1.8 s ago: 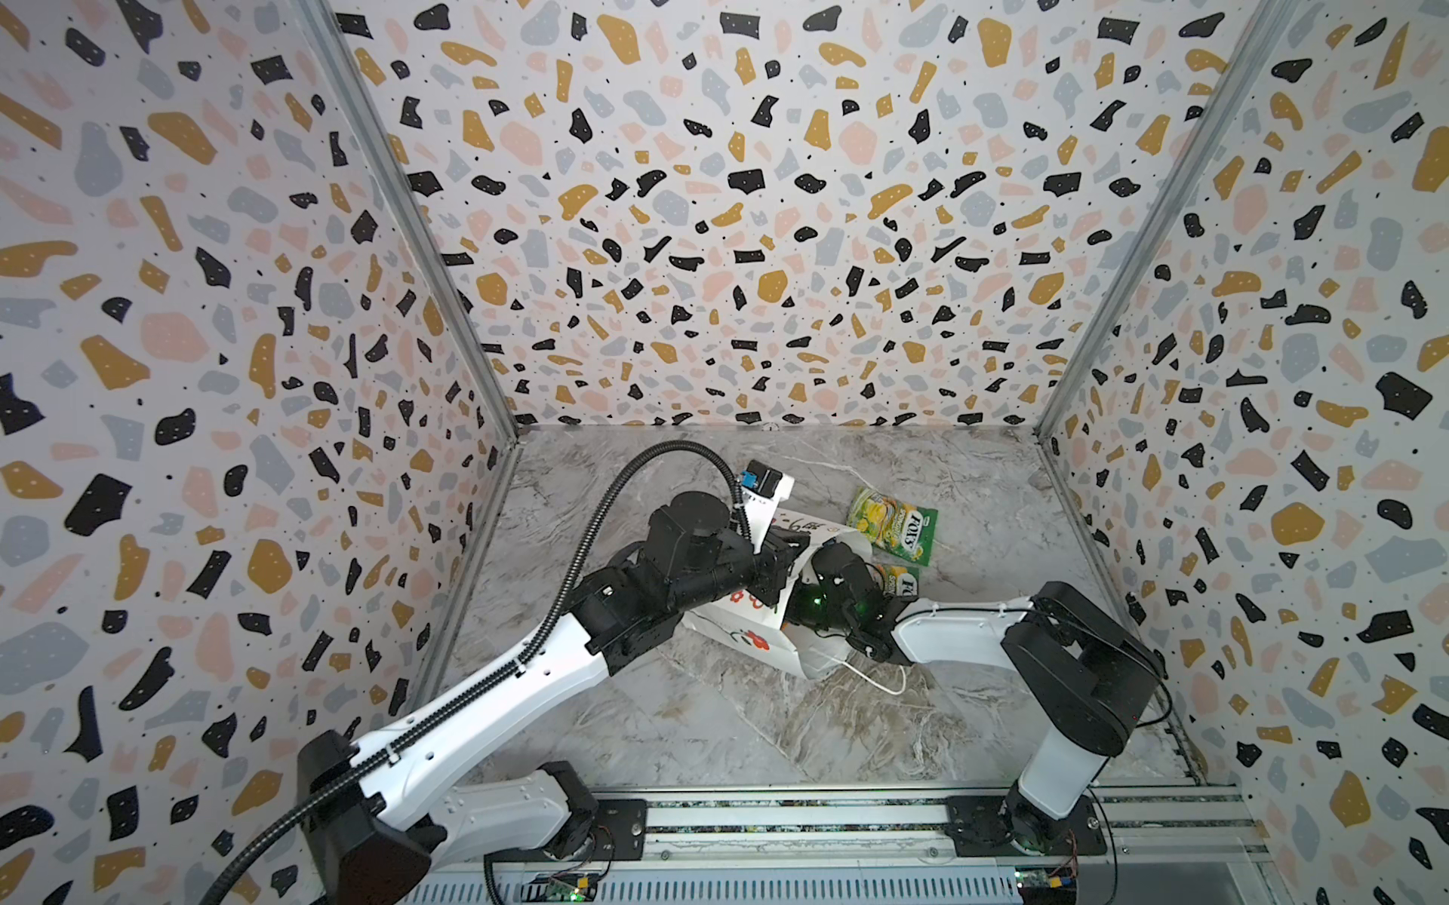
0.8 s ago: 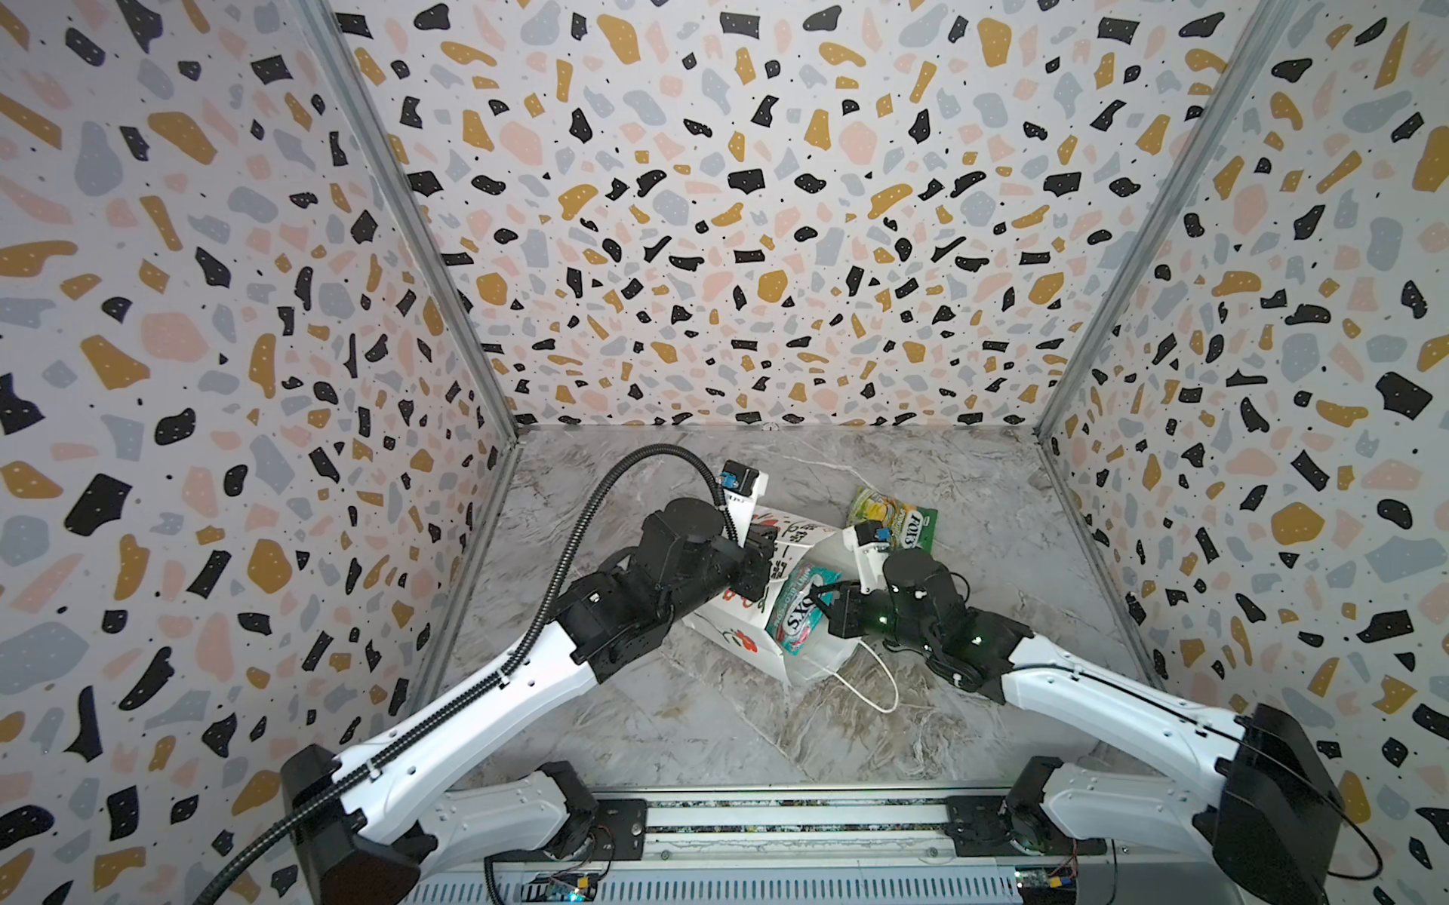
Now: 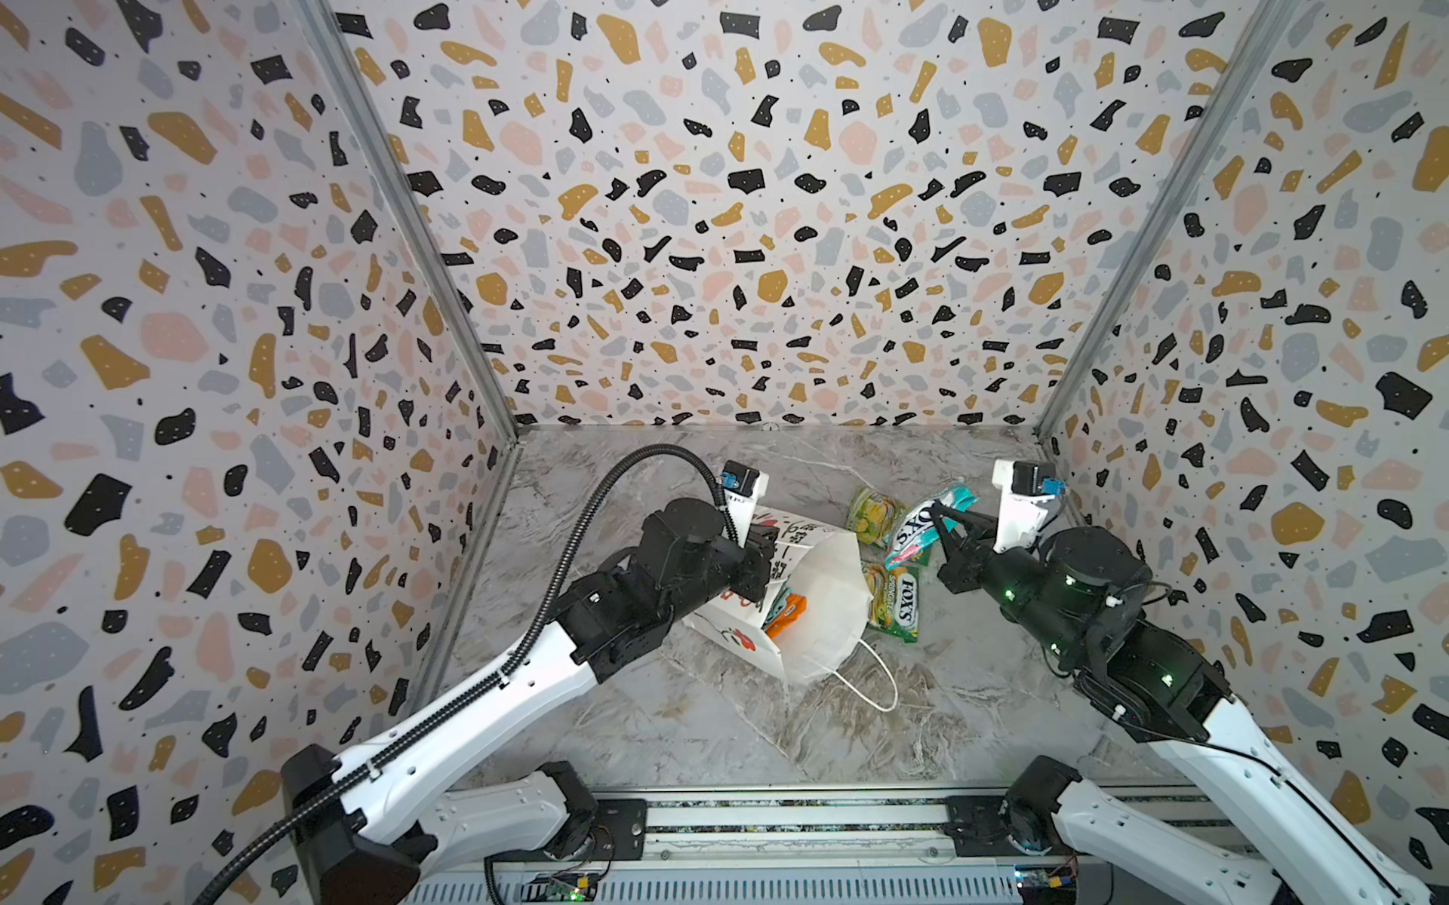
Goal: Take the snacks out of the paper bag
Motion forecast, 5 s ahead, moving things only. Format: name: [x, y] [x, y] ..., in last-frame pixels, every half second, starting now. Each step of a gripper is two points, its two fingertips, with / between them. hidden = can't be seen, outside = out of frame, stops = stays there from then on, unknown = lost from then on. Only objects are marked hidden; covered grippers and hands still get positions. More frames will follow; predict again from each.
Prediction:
teal candy packet: [926, 527] [963, 524] [975, 526] [976, 537] [983, 548] stops
robot's right gripper: [931, 513]/[932, 513] [999, 507]/[1000, 507] [985, 492]/[986, 493] [1005, 536]/[1018, 545] [1018, 522]/[1041, 536] [890, 550]/[900, 544] [805, 625]/[812, 609] [785, 644]/[794, 633] [773, 599]/[783, 598] [770, 590]/[782, 592] [751, 582]/[764, 585]

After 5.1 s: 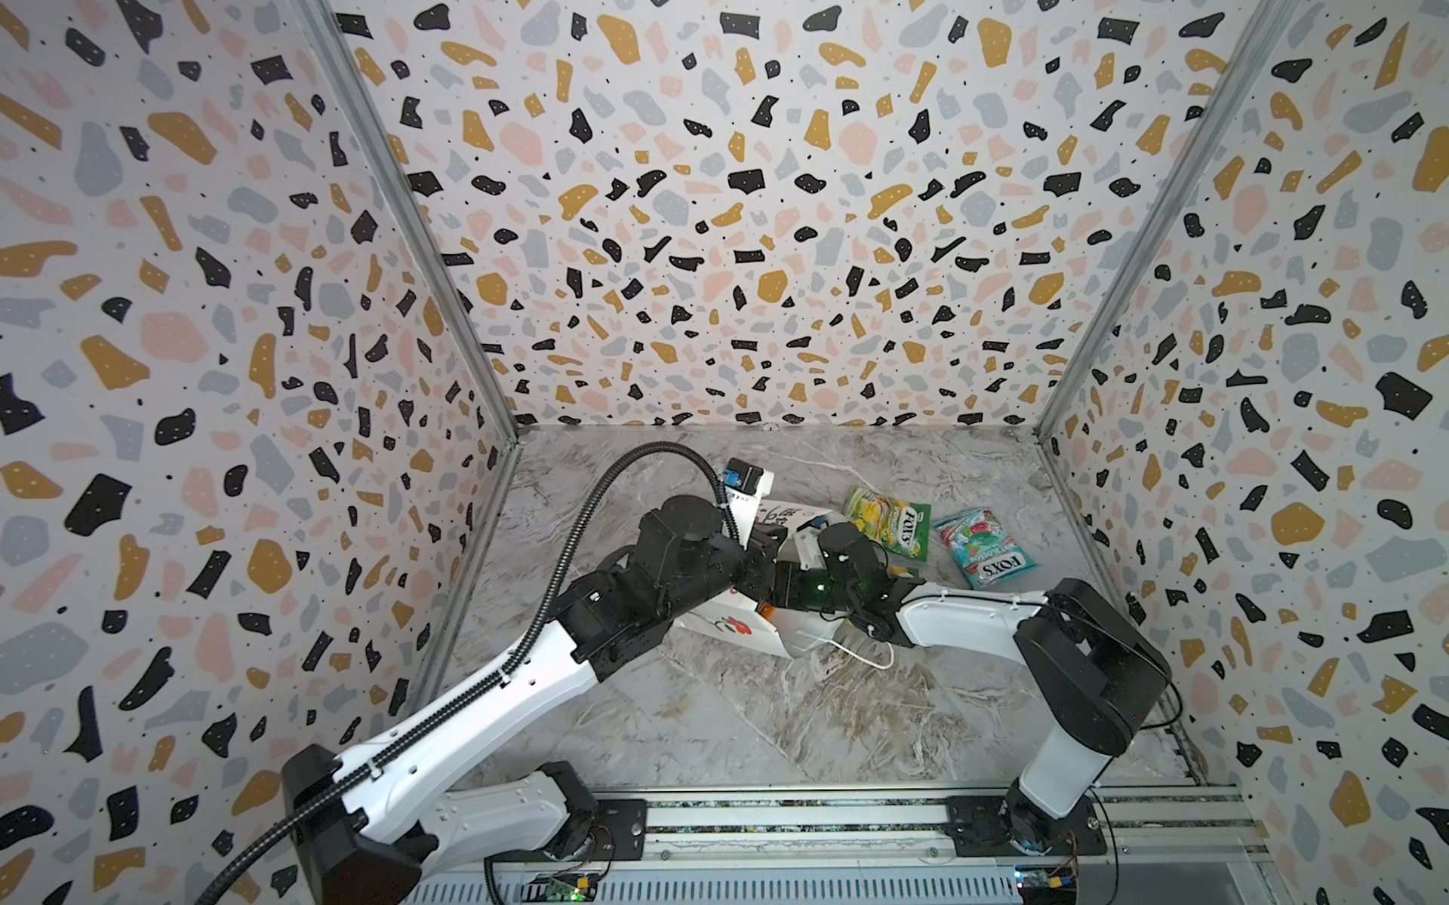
teal candy packet: hidden hidden hidden hidden hidden hidden [749, 609] [764, 607] [803, 609] [846, 612] [890, 615]
robot's left gripper: [787, 534]/[788, 534] [777, 532]/[778, 532] [773, 529]/[774, 530] [781, 531]/[783, 531] [784, 533]/[785, 533] [787, 534]/[788, 535] [761, 524]/[762, 525] [753, 523]/[754, 524] [754, 524]/[755, 525] [755, 525]/[756, 525] [744, 518]/[745, 519]
robot's right gripper: [745, 582]/[758, 585] [747, 591]/[747, 591] [755, 590]/[763, 590] [742, 602]/[755, 601] [738, 600]/[751, 600] [725, 596]/[728, 596] [747, 594]/[748, 594] [772, 595]/[772, 595] [831, 558]/[831, 558] [947, 524]/[948, 524] [916, 593]/[917, 593]

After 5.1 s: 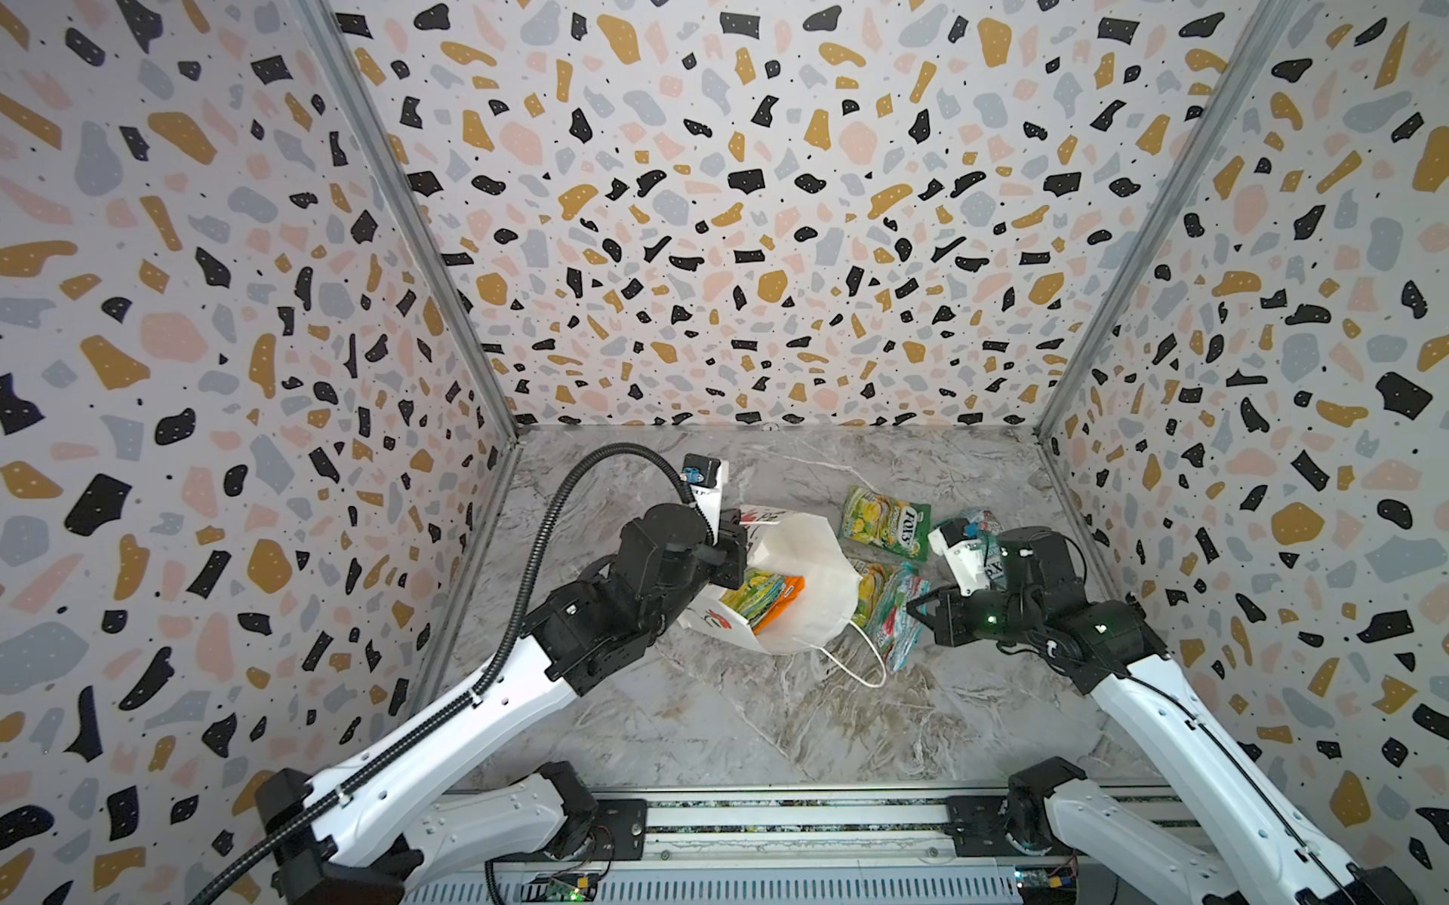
white paper bag: [756, 581] [744, 603] [733, 622] [742, 616] [743, 609] [740, 606] [740, 600] [740, 595] [741, 588] stops
teal candy packet: [899, 615] [869, 652] [850, 684] stops
orange candy packet: [765, 602] [746, 621] [731, 637] [748, 627] [754, 620] [756, 618] [758, 611] [761, 606] [765, 599] [774, 592] [789, 591]
green and yellow candy packet: [752, 595] [732, 611] [717, 626] [735, 618] [742, 611] [745, 606] [747, 602] hidden hidden [755, 597] [756, 595]
robot's left gripper: [737, 514]/[738, 514] [714, 502]/[715, 502] [740, 513]/[741, 513] [759, 514]/[760, 514] [777, 512]/[779, 512] [781, 512]/[782, 512] [781, 512]/[782, 512] [783, 513]/[784, 513] [779, 510]/[781, 510] [764, 508]/[765, 508] [762, 508]/[764, 508]
robot's right gripper: [904, 609]/[904, 609] [856, 664]/[857, 664] [875, 655]/[903, 649] [859, 618]/[877, 606] [786, 680]/[796, 665] [759, 655]/[773, 647] [763, 626]/[779, 623] [751, 617]/[768, 616] [752, 619]/[753, 619] [768, 602]/[768, 602] [791, 589]/[791, 589]

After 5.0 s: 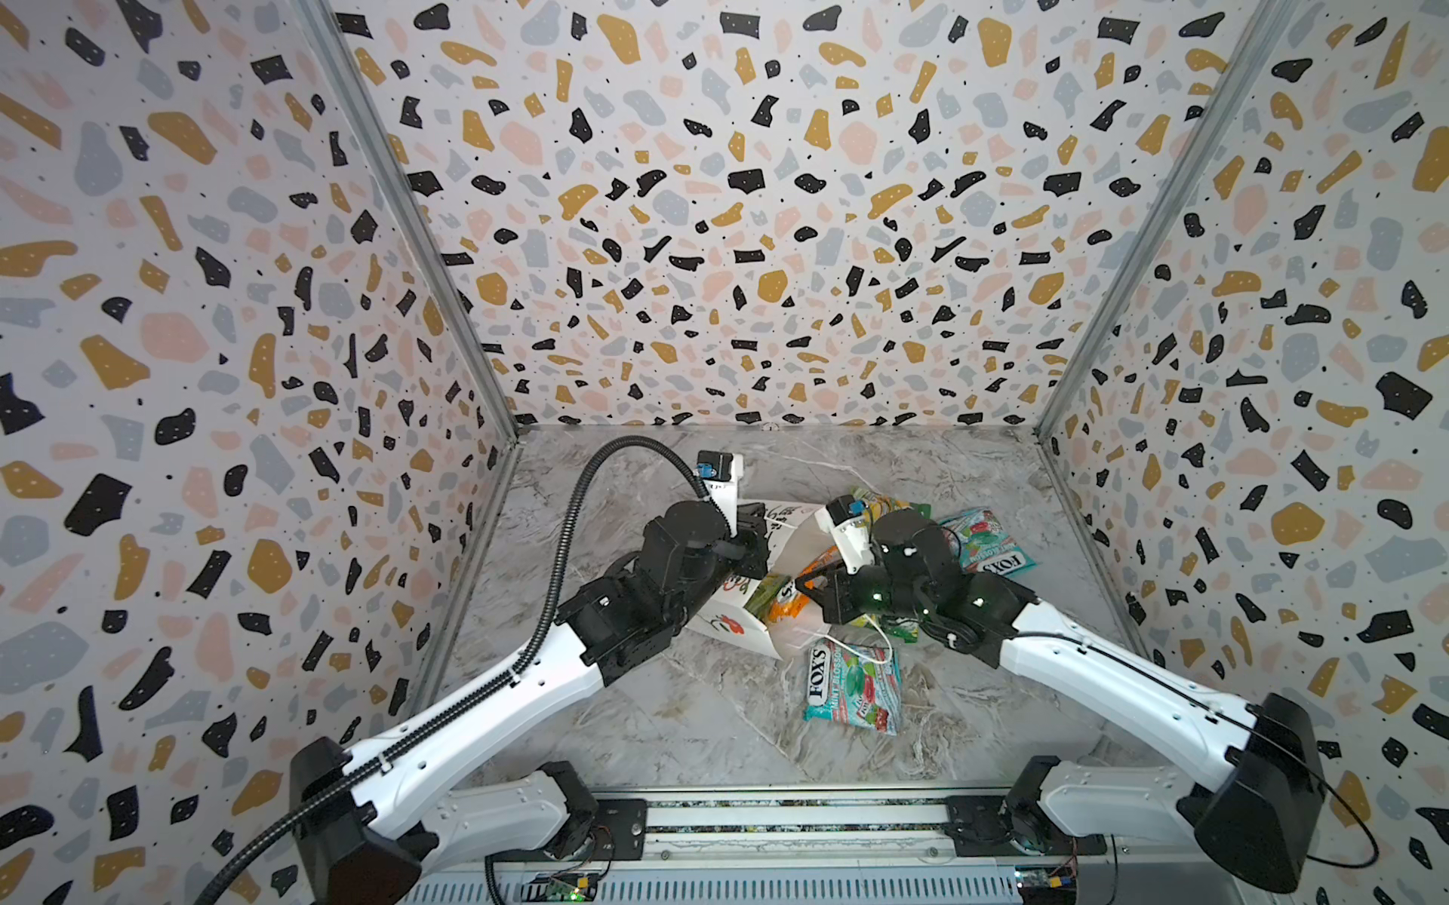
orange candy packet: [790, 591] [876, 532] [974, 557] [968, 618] [954, 618] [965, 635] [983, 658] stops
robot's right gripper: [793, 586]/[793, 585] [875, 524]/[875, 524] [981, 559]/[981, 559] [962, 600]/[963, 600] [951, 595]/[955, 595] [989, 577]/[1026, 589] [866, 601]/[887, 593] [774, 648]/[786, 638] [750, 636]/[770, 630] [741, 609]/[764, 613] [739, 597]/[739, 597]

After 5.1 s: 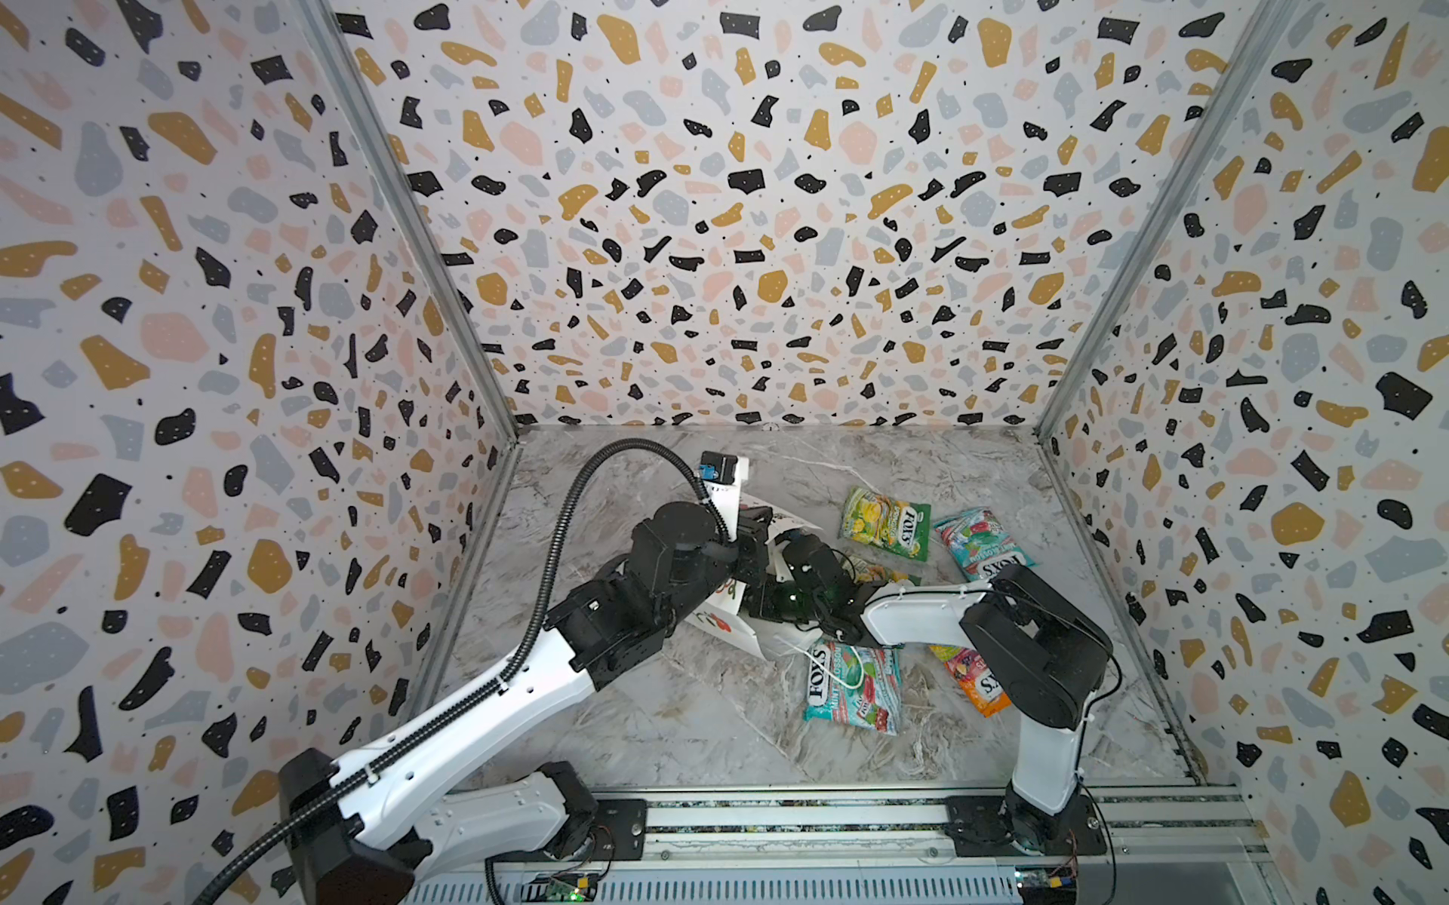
white paper bag: [738, 577] [731, 577] [729, 573] [726, 544] [731, 536] [736, 528] [721, 507] [698, 492] stops
green and yellow candy packet: hidden [729, 588] [744, 565] [786, 511] [816, 543] [846, 575] [801, 622] [747, 653] stops
robot's left gripper: [770, 512]/[772, 513] [753, 503]/[754, 504] [734, 491]/[736, 491] [744, 452]/[746, 452] [736, 437]/[738, 437] [720, 421]/[722, 421] [696, 389]/[697, 389] [691, 397]/[692, 397] [692, 398]/[694, 397] [648, 387]/[710, 386] [534, 417]/[614, 402]
robot's right gripper: [738, 595]/[739, 595] [741, 584]/[741, 584] [755, 566]/[755, 566] [808, 468]/[809, 468] [927, 458]/[928, 457] [895, 549]/[896, 548] [798, 616]/[799, 616] [758, 650]/[758, 650] [779, 644]/[798, 627] [823, 583]/[857, 568] [942, 538]/[983, 545]

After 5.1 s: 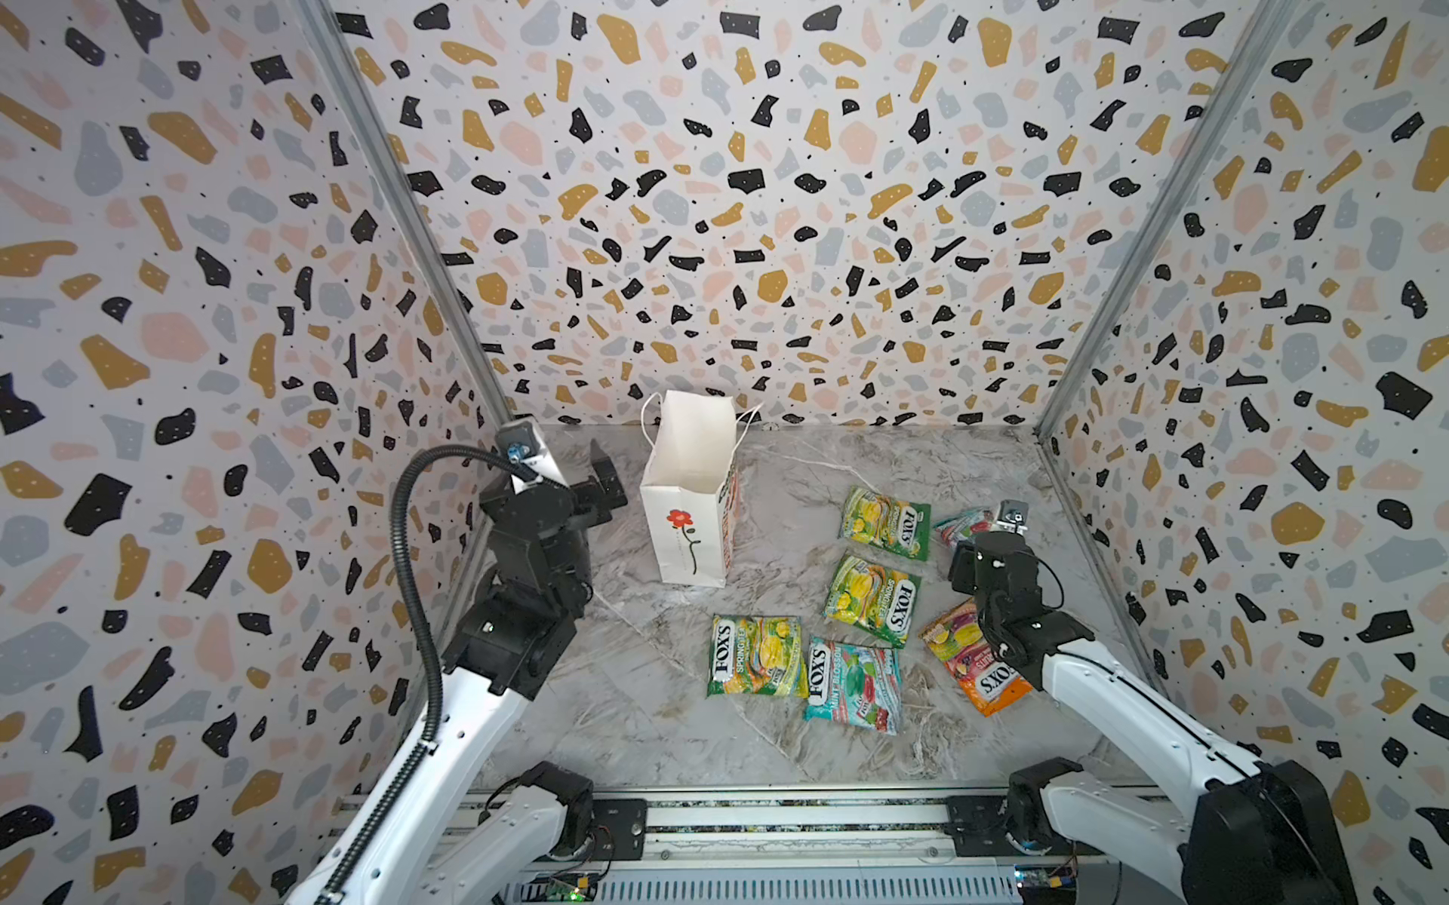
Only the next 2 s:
robot's left gripper: [517, 465]/[594, 444] [505, 596]/[568, 560] [512, 615]/[575, 586] [519, 597]/[581, 575] [540, 581]/[600, 567]

